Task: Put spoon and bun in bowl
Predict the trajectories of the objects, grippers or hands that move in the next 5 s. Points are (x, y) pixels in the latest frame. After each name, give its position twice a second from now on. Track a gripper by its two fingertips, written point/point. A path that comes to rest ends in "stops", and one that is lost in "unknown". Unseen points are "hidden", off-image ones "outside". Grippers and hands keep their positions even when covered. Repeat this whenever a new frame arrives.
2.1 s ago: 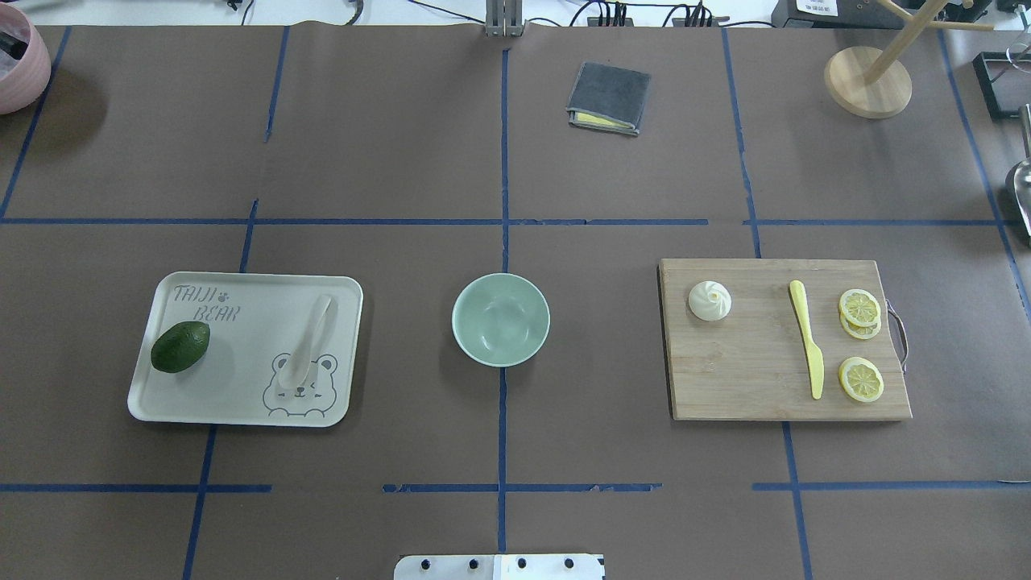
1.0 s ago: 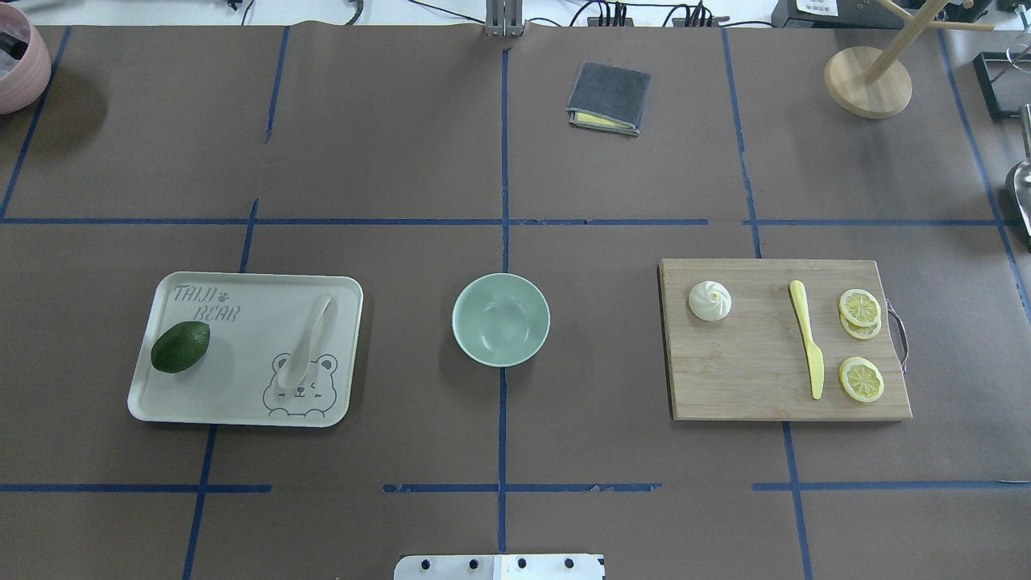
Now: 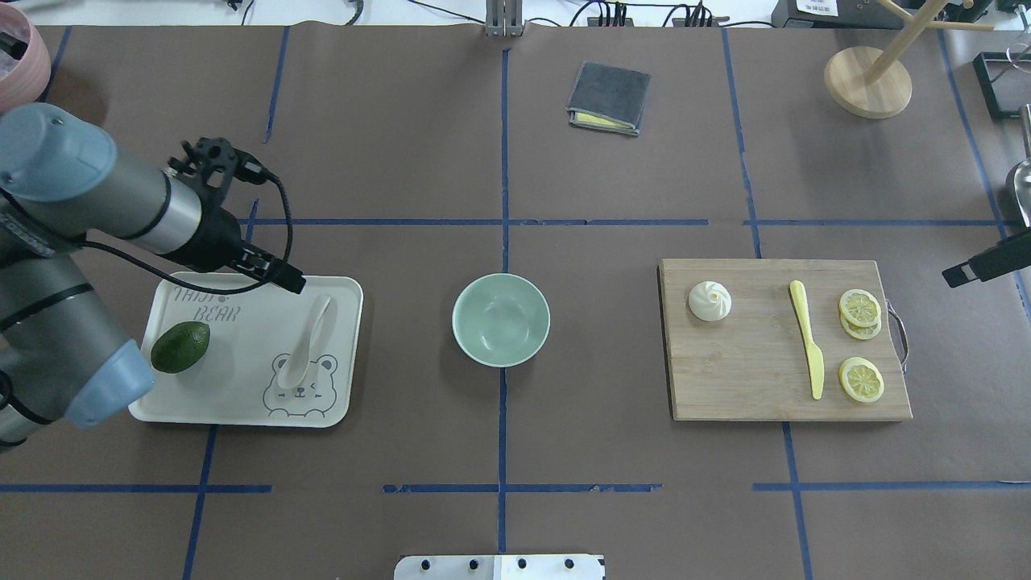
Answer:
white soup spoon: (304, 346) (304, 346) (306, 346) (307, 343) (307, 338) (376, 309) (461, 284) (508, 295) (503, 309) stops
robot's left gripper: (256, 267)/(302, 287) (277, 292)/(321, 311) (296, 322)/(334, 339) (316, 337)/(336, 345) (322, 321)/(331, 325) (370, 286)/(380, 288) (470, 255)/(481, 255) (506, 263)/(519, 263) (458, 246)/(514, 247) (405, 239)/(462, 245) (401, 239)/(458, 245)
robot's right gripper: (944, 279)/(983, 259) (911, 280)/(952, 263) (892, 288)/(936, 276) (888, 292)/(932, 280) (881, 295)/(926, 283) (866, 292)/(912, 282) (811, 288)/(862, 283) (807, 288)/(859, 283) (762, 295)/(817, 293) (684, 313)/(742, 311) (686, 303)/(743, 301)

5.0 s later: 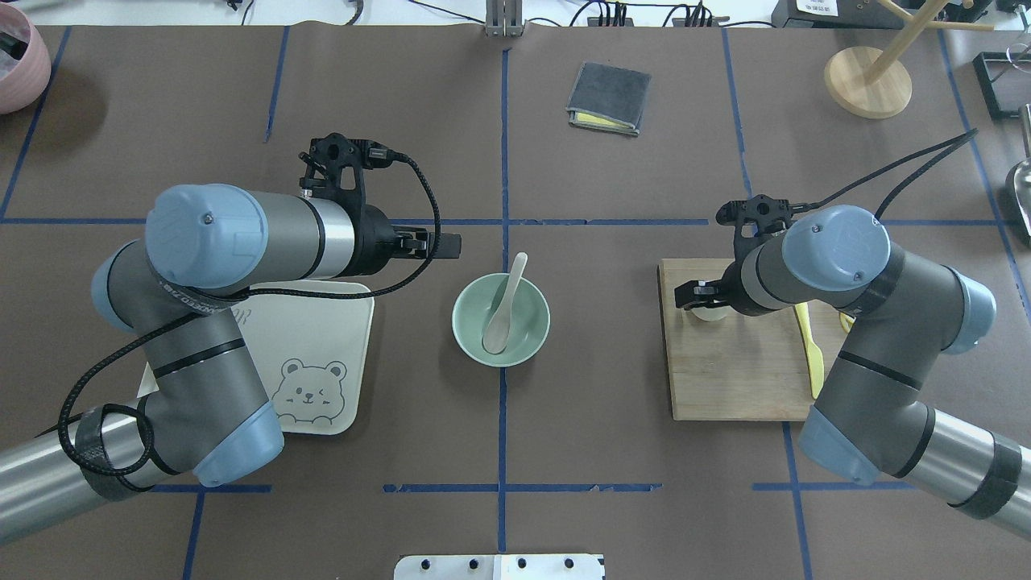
white bun: (709, 300) (707, 299) (693, 295) (590, 319) (536, 329) (512, 333) stops
robot's left gripper: (401, 239)/(458, 245) (400, 239)/(458, 245) (394, 237)/(452, 243) (324, 228)/(381, 240) (285, 206)/(341, 217) (282, 204)/(338, 215) (250, 220)/(306, 235) (118, 208)/(172, 240) outside outside outside
robot's right gripper: (686, 303)/(743, 301) (687, 300)/(726, 299) (680, 290)/(690, 290) (583, 308)/(595, 309) (520, 328)/(546, 331) (493, 316)/(558, 325) (527, 301)/(591, 311) (698, 272)/(762, 275) (895, 232)/(960, 224) (1025, 230)/outside outside

